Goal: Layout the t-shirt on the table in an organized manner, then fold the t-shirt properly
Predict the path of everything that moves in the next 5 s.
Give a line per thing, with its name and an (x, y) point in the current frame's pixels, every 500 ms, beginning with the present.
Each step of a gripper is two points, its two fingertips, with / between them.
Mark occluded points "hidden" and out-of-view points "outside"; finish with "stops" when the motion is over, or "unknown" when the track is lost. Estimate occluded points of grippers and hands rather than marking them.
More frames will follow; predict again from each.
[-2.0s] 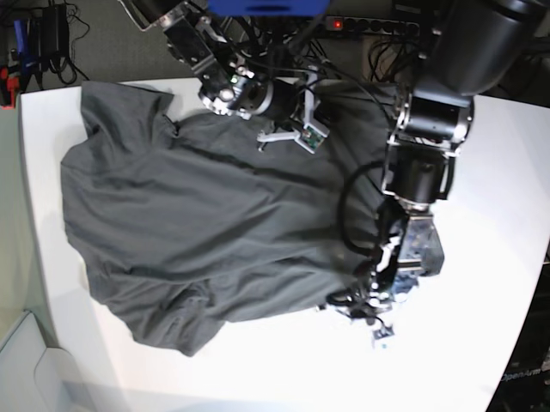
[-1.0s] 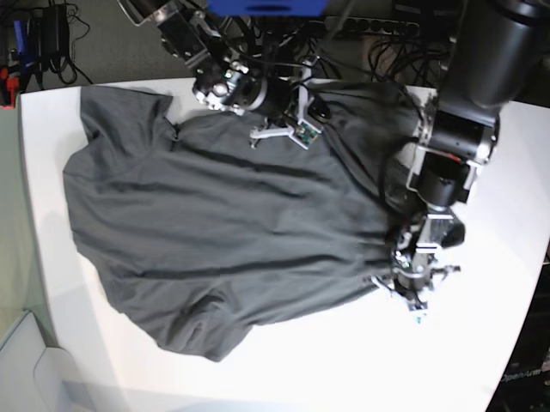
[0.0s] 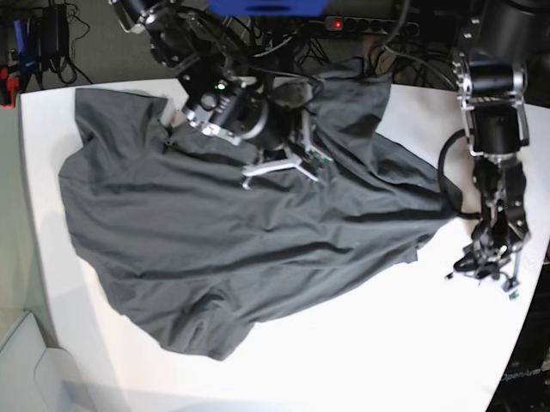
dark grey t-shirt: (234, 209) (234, 209) (234, 209) (225, 212) (214, 217) (204, 221) (204, 221) (204, 221) (204, 221) (204, 222) (208, 225)
robot's left gripper: (477, 271)/(477, 271) (502, 229)/(502, 229) (504, 225)/(503, 225) (502, 225)/(502, 225) (501, 226)/(501, 226) (485, 222)/(485, 222) (411, 191)/(409, 191) (394, 155)/(359, 150) (357, 162)/(325, 158) (349, 173)/(347, 173) (402, 253)/(401, 253)
robot's right gripper: (324, 147)/(323, 148) (356, 148)/(339, 173) (350, 137)/(331, 163) (311, 180)/(309, 182) (271, 225)/(269, 227) (248, 212)/(237, 226) (240, 213)/(224, 232) (246, 213)/(231, 231) (248, 203)/(233, 221) (232, 203)/(217, 221) (238, 174)/(224, 191)

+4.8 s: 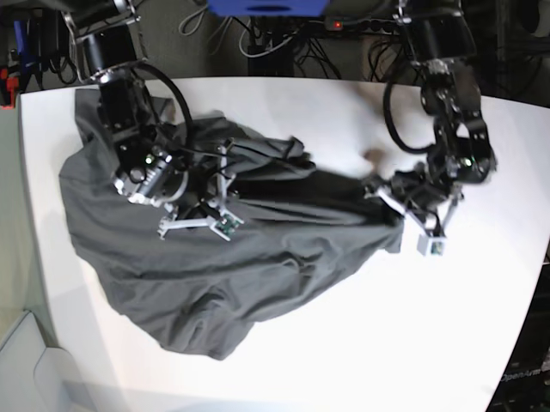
dark grey t-shirt: (205, 223) (213, 227) (223, 226) (231, 224) (233, 223) (237, 223) (244, 223) (250, 224) (252, 223) stops
robot's left gripper: (389, 216)/(387, 216) (421, 274)/(420, 274) (427, 268)/(425, 268) (430, 259)/(428, 259) (428, 253)/(426, 253) (429, 261)/(427, 261) (434, 288)/(433, 288) (446, 275)/(445, 275) (457, 250)/(435, 247) (479, 274)/(438, 267) (471, 300)/(429, 294)
robot's right gripper: (236, 192)/(222, 209) (228, 160)/(215, 178) (298, 126)/(286, 148) (324, 141)/(314, 162) (344, 124)/(334, 142) (347, 131)/(345, 134) (352, 105)/(351, 107) (360, 91)/(359, 93) (360, 90)/(359, 93) (356, 89)/(355, 92) (348, 84)/(347, 87)

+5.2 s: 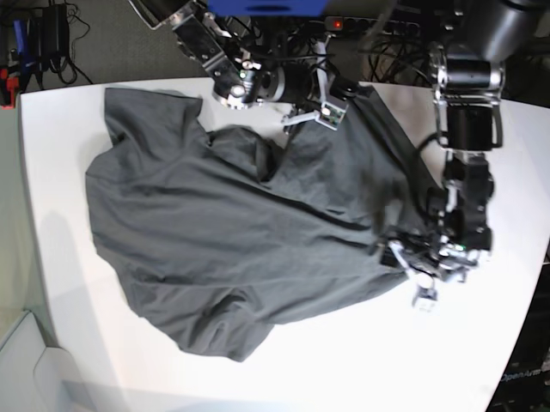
robot's left gripper: (431, 272)/(391, 261) (404, 264)/(366, 255) (384, 305)/(346, 298) (464, 252)/(424, 239) (454, 233)/(417, 226) (471, 273)/(433, 269) (480, 269)/(444, 259) (497, 300)/(460, 291) (504, 304)/(468, 296) (458, 278)/(421, 267) (457, 276)/(456, 275)
robot's right gripper: (348, 85)/(347, 87) (348, 85)/(347, 87) (347, 85)/(346, 87) (347, 88)/(345, 91) (346, 89)/(345, 91) (343, 91)/(342, 93) (339, 91)/(338, 94) stops

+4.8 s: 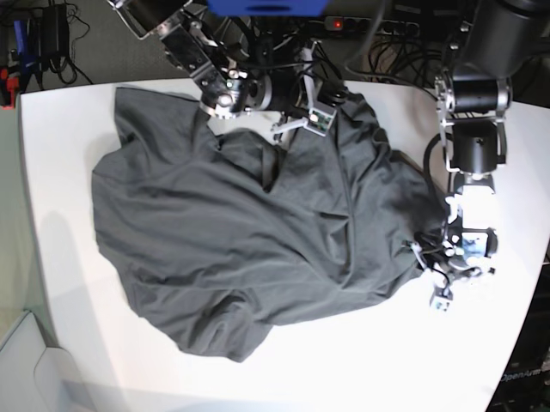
dark grey t-shirt: (262, 224) (263, 224) (268, 221) (270, 219) (272, 218) (277, 216) (278, 216) (280, 218) (284, 221) (288, 223) (288, 224)
robot's left gripper: (442, 271)/(426, 265) (475, 284)/(474, 284) (473, 296)/(472, 296) (444, 235)/(443, 235) (442, 229)/(442, 229) (452, 267)/(452, 267) (464, 289)/(464, 289) (416, 252)/(416, 252) (454, 265)/(453, 265) (459, 297)/(459, 297) (432, 179)/(432, 179)
robot's right gripper: (335, 93)/(334, 96) (344, 90)/(342, 96) (381, 57)/(379, 64) (381, 82)/(379, 90) (352, 145)/(352, 146) (276, 198)/(275, 199) (270, 197)/(269, 198) (262, 196)/(261, 197) (232, 194)/(231, 194) (229, 204)/(228, 205) (202, 233)/(201, 234)

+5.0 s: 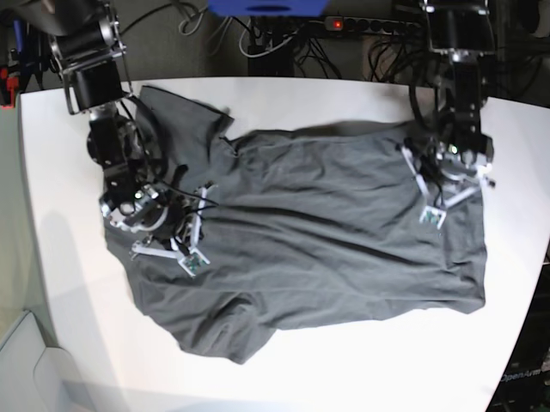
dark grey t-shirt: (288, 224) (288, 224) (284, 224) (280, 223) (277, 217) (275, 210) (275, 210) (276, 211) (300, 201) (330, 190) (335, 188)
robot's left gripper: (432, 179)/(432, 179) (450, 165)/(450, 165) (456, 171)/(455, 171) (461, 170)/(461, 170) (479, 167)/(479, 167) (507, 162)/(506, 162) (447, 207)/(447, 207) (392, 208)/(392, 208) (434, 190)/(434, 190) (475, 174)/(474, 174) (491, 194)/(491, 193)
robot's right gripper: (202, 233)/(201, 234) (212, 199)/(211, 200) (211, 156)/(210, 157) (164, 150)/(164, 150) (169, 119)/(168, 120) (171, 132)/(170, 132) (168, 221)/(167, 222) (162, 214)/(162, 214) (185, 184)/(185, 185) (213, 137)/(212, 138) (210, 216)/(209, 217)

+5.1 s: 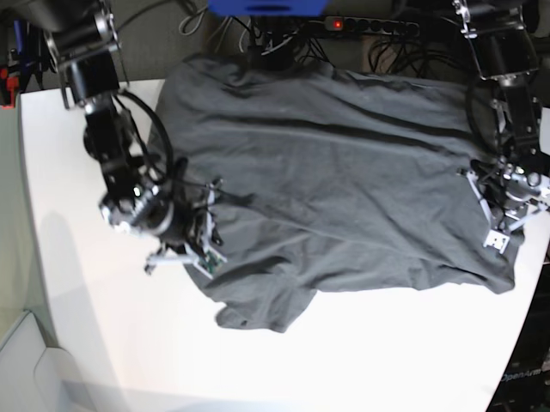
robot's left gripper: (492, 204)/(491, 204) (488, 192)/(488, 192) (474, 179)/(474, 179) (472, 182)/(471, 182) (481, 214)/(480, 214) (472, 262)/(472, 262) (434, 285)/(434, 285) (431, 281)/(430, 281) (431, 279)/(431, 280) (456, 308)/(456, 309) (474, 291)/(473, 291)
robot's right gripper: (219, 238)/(218, 239) (226, 264)/(225, 265) (194, 273)/(193, 274) (161, 278)/(160, 278) (152, 310)/(151, 310) (222, 231)/(222, 231) (237, 179)/(236, 179) (231, 172)/(231, 173) (229, 166)/(228, 167) (226, 173)/(225, 174) (205, 218)/(205, 219)

